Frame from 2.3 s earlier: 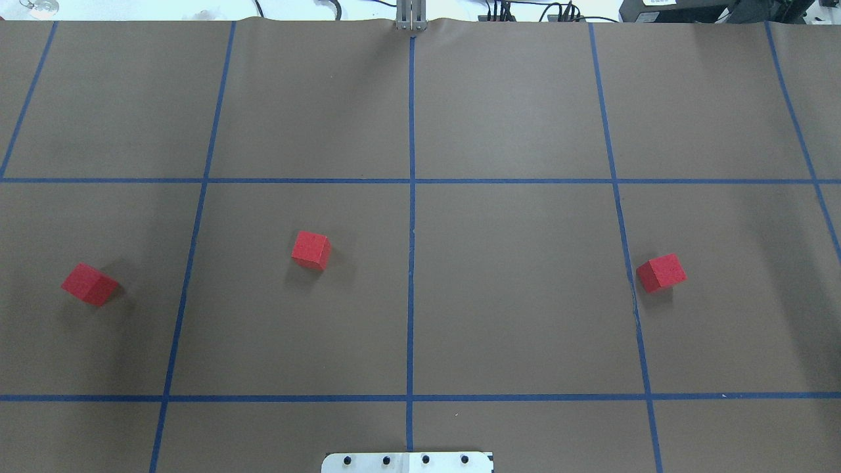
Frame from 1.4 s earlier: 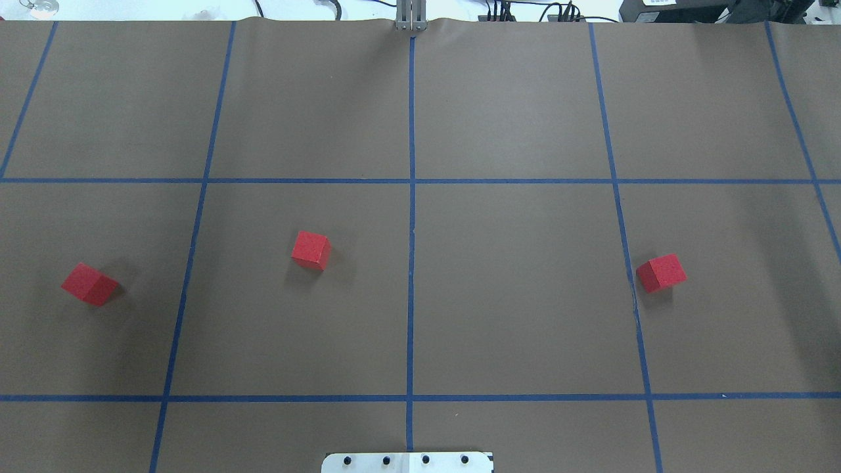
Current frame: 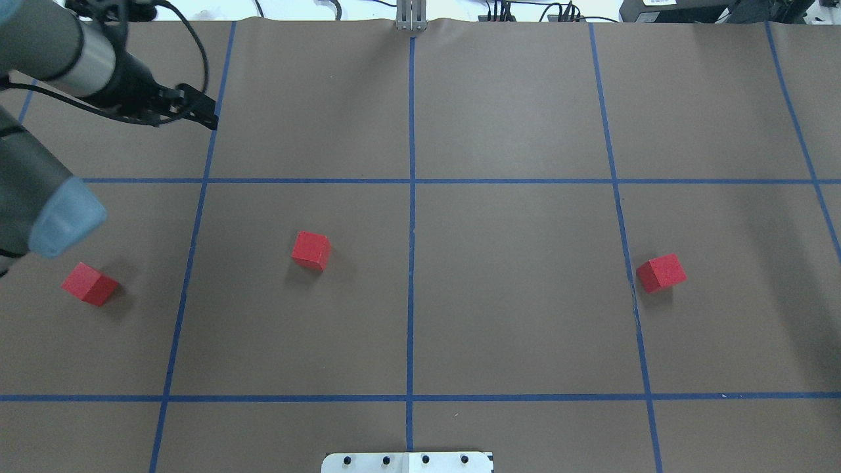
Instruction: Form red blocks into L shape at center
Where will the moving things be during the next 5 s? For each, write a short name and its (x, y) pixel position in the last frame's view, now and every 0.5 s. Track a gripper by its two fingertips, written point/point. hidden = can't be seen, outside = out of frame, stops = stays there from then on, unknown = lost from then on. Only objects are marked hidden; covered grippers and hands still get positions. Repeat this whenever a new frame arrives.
red block: (311, 250) (311, 250) (311, 250) (311, 250) (311, 250) (327, 240) (361, 215) (395, 183) (406, 190) (408, 199) (409, 204)
robot's left gripper: (183, 130)/(235, 134) (273, 195)/(324, 205) (283, 219)/(331, 230) (284, 229)/(331, 240) (294, 243)/(339, 254) (307, 244)/(334, 250) (351, 208)/(379, 210) (383, 177)/(410, 178) (395, 185)/(422, 186) (396, 197)/(423, 198) (395, 202)/(426, 203)

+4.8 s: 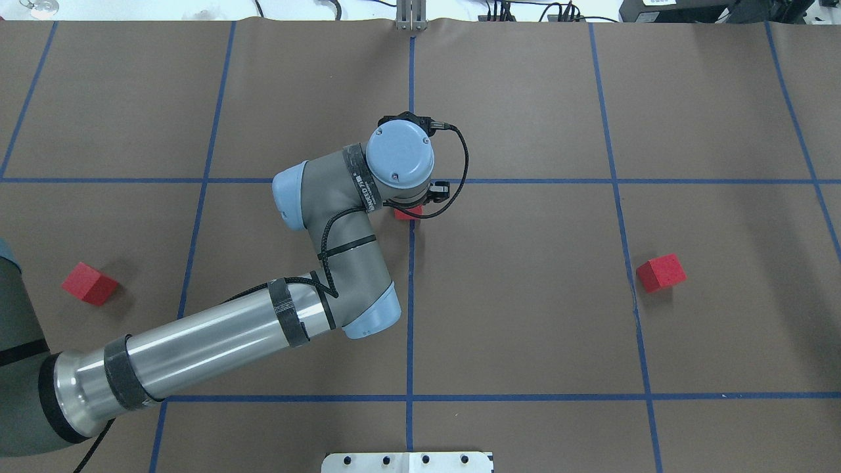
robot's left gripper: (396, 199)/(423, 200) (392, 199)/(434, 201) (375, 166)/(424, 165) (308, 147)/(357, 144) (250, 138)/(301, 136) (247, 139)/(298, 137) (247, 139)/(298, 137) (247, 140)/(298, 138) stops
robot's right gripper: outside outside outside (773, 178)/(825, 166) (660, 218)/(707, 207) (645, 258)/(689, 246) (650, 285)/(694, 271) (647, 298)/(691, 284) (650, 298)/(681, 288) (651, 297)/(683, 287) (649, 291)/(682, 280)

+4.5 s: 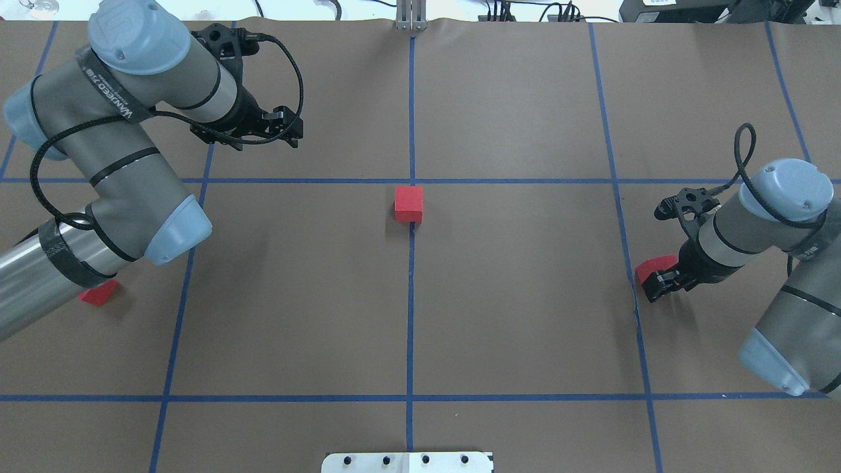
red block: (661, 273) (661, 261) (661, 249) (635, 231) (542, 219) (445, 231) (403, 236) (409, 233) (410, 227) stops
robot's left gripper: (245, 145)/(295, 143) (244, 146)/(294, 143) (244, 145)/(294, 143) (220, 141)/(271, 142) (132, 138)/(184, 145) (109, 144)/(160, 149) stops
robot's right gripper: (651, 297)/(683, 287) (649, 291)/(682, 281) (649, 278)/(675, 270) (626, 241)/(653, 234) (499, 232)/(529, 227) (398, 248)/(429, 246) (388, 246)/(417, 245) (397, 244)/(425, 243) (399, 238)/(427, 236) stops

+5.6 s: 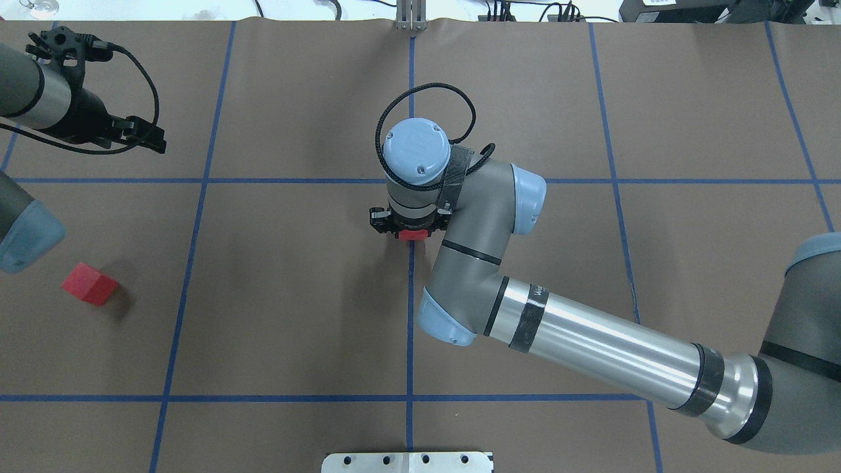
robot's left gripper: (114, 143)/(164, 148) (115, 141)/(165, 147) (116, 141)/(166, 146) (115, 142)/(165, 147) (61, 180)/(113, 185) (27, 218)/(77, 225) (70, 246)/(116, 262) (61, 256)/(104, 278) (59, 261)/(102, 283) (68, 265)/(110, 287) (74, 267)/(115, 287)
robot's right gripper: (401, 233)/(428, 232) (401, 228)/(428, 227) (397, 225)/(435, 223) (395, 216)/(441, 214) (434, 189)/(483, 188) (493, 185)/(543, 183) (502, 185)/(553, 183) stops

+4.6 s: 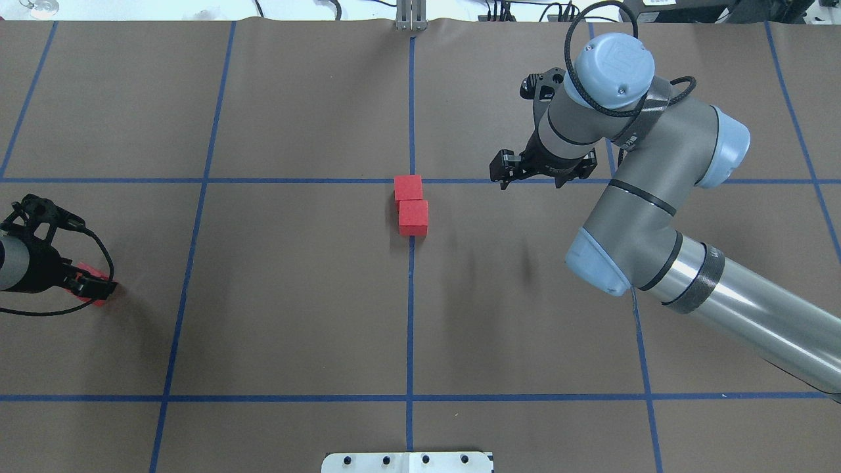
red block: (91, 284) (101, 270) (112, 257) (123, 243) (202, 224) (279, 207) (333, 202) (347, 184) (359, 168) (368, 170) (374, 179)
robot's left gripper: (71, 265)/(113, 287) (76, 267)/(114, 287) (91, 274)/(115, 284) (120, 231)/(148, 230) (181, 197)/(205, 179) (263, 215)/(276, 191) (327, 212)/(335, 188) (336, 195)/(339, 171) (352, 186)/(353, 162) (360, 190)/(360, 166) (369, 206)/(370, 181)
robot's right gripper: (505, 185)/(555, 184) (505, 185)/(555, 184) (506, 182)/(556, 181) (525, 169)/(576, 168) (562, 164)/(611, 157) (591, 168)/(638, 158) (603, 166)/(651, 157) stops

